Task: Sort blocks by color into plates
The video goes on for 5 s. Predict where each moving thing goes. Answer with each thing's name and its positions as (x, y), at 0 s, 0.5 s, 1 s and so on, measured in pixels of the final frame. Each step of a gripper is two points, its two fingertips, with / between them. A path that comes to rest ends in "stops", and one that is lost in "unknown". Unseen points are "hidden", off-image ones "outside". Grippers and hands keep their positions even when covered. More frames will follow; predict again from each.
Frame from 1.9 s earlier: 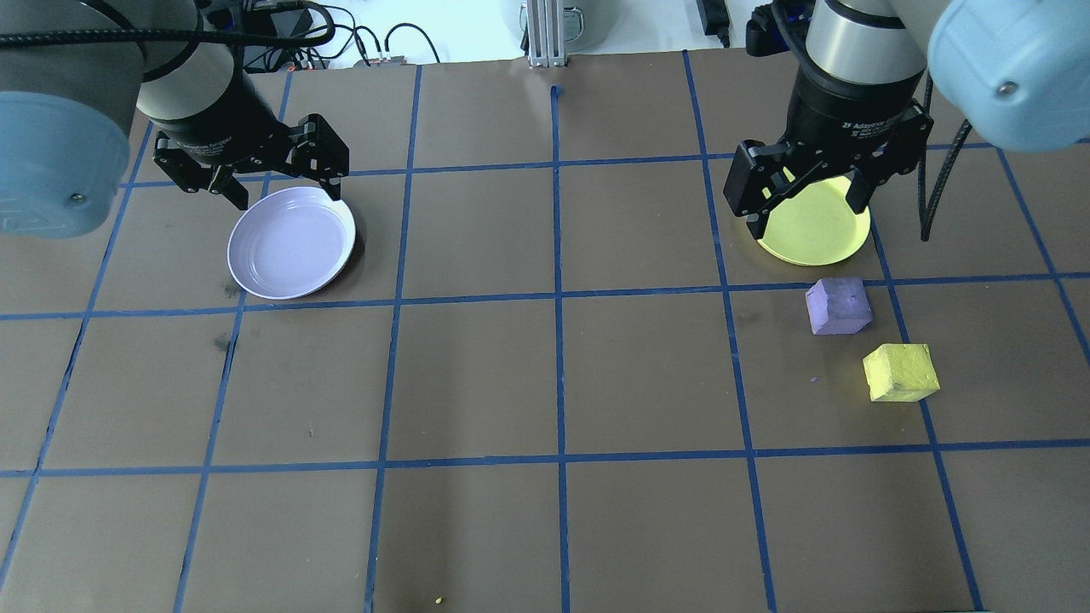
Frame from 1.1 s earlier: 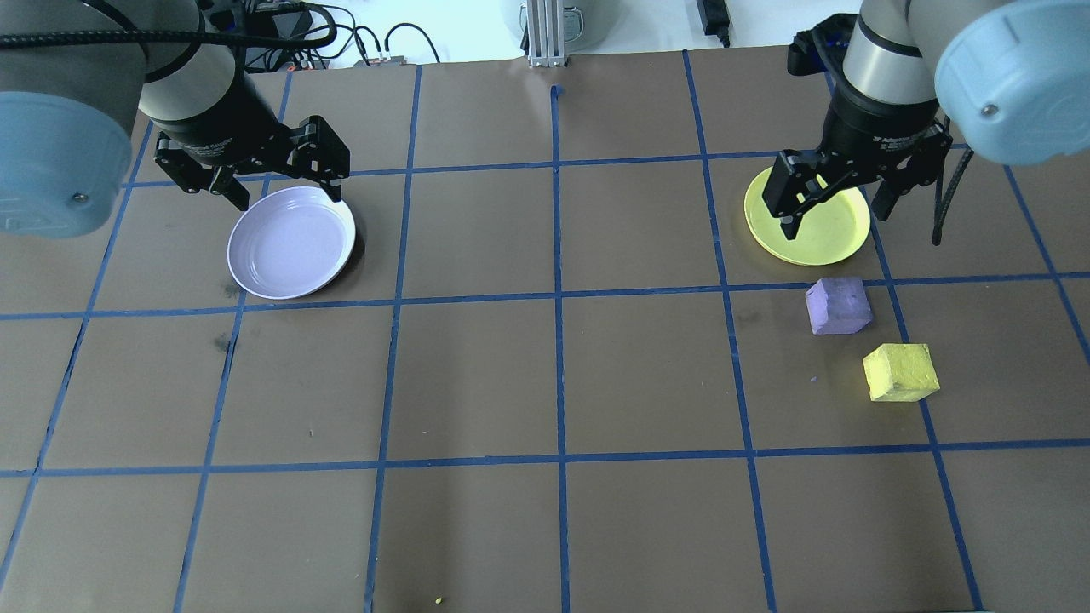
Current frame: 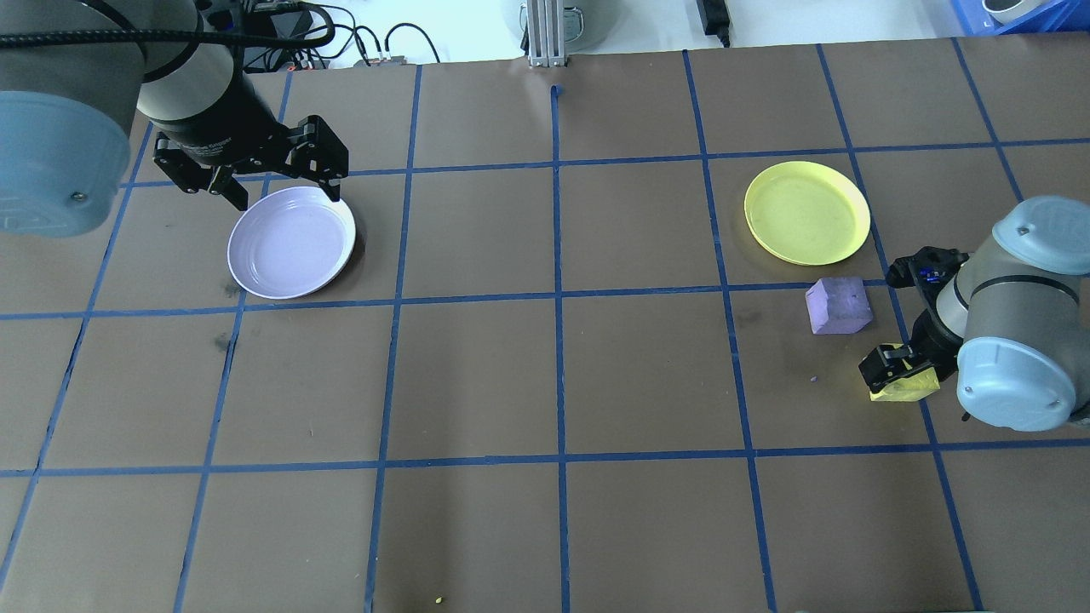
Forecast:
yellow foam block: (901, 373) (907, 365) (935, 266) (850, 196) (814, 199) (804, 213) (804, 213) (804, 213) hidden hidden (804, 213)
purple foam block: (838, 306) (838, 306) (838, 306) (838, 306) (838, 306) (838, 306) (838, 306) (827, 306) (768, 302) (672, 302) (538, 311)
robot's right gripper: (902, 386)/(904, 386) (921, 375)/(921, 375) (931, 278)/(935, 277) (811, 212)/(852, 200) (786, 215)/(839, 197) (800, 237)/(855, 220) (822, 303)/(875, 292) (845, 316)/(845, 316) (795, 304)/(797, 303) (624, 305)/(629, 306) (466, 315)/(514, 315)

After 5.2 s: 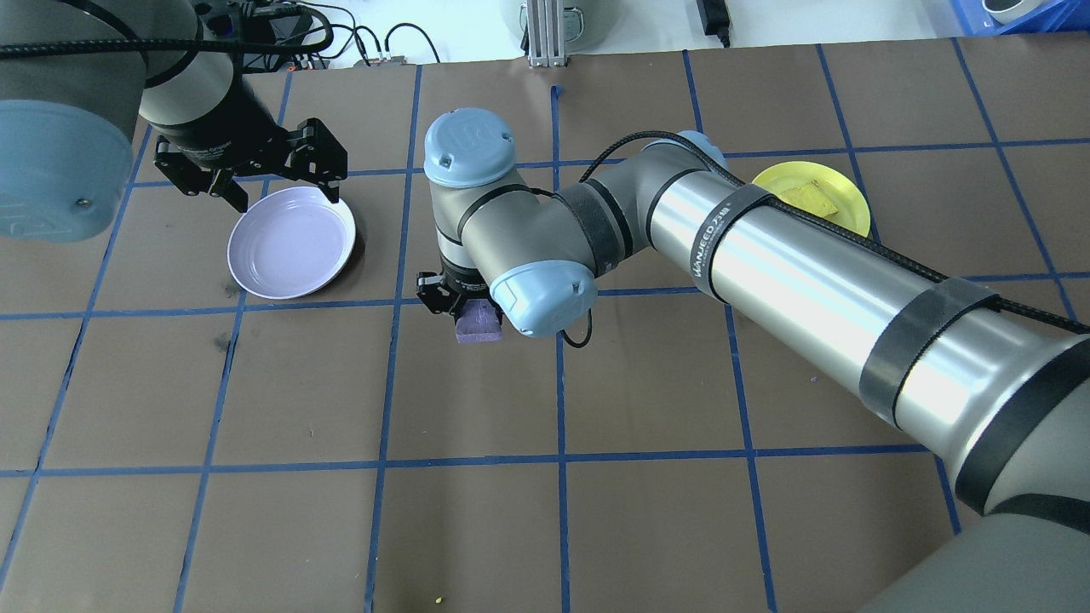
purple foam block: (479, 317) (468, 317) (468, 317) (468, 317) (468, 317) (468, 317) (468, 317) (465, 316) (433, 287) (323, 220) (299, 211)
robot's left gripper: (248, 204)/(332, 196) (248, 206)/(332, 196) (247, 213)/(331, 204) (310, 224)/(386, 215) (393, 245)/(459, 243) (427, 280)/(489, 279) (445, 303)/(494, 303) (470, 311)/(470, 311) (436, 282)/(436, 282) (319, 197)/(319, 197) (261, 200)/(318, 200)
robot's right gripper: (443, 316)/(510, 315) (437, 307)/(504, 305) (501, 253)/(571, 257) (657, 193)/(735, 208) (743, 206)/(838, 220) (751, 202)/(849, 211) (750, 197)/(848, 207) (749, 181)/(846, 190) stops

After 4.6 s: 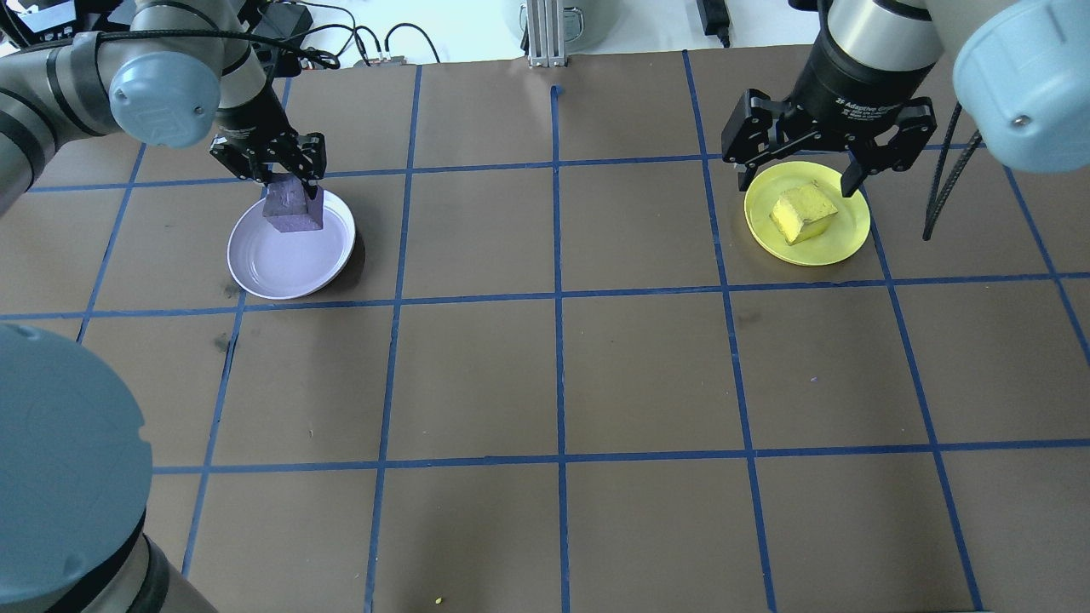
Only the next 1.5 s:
robot's left gripper: (298, 195)/(298, 195) (262, 202)/(318, 202) (245, 183)/(307, 181) (249, 160)/(323, 153)

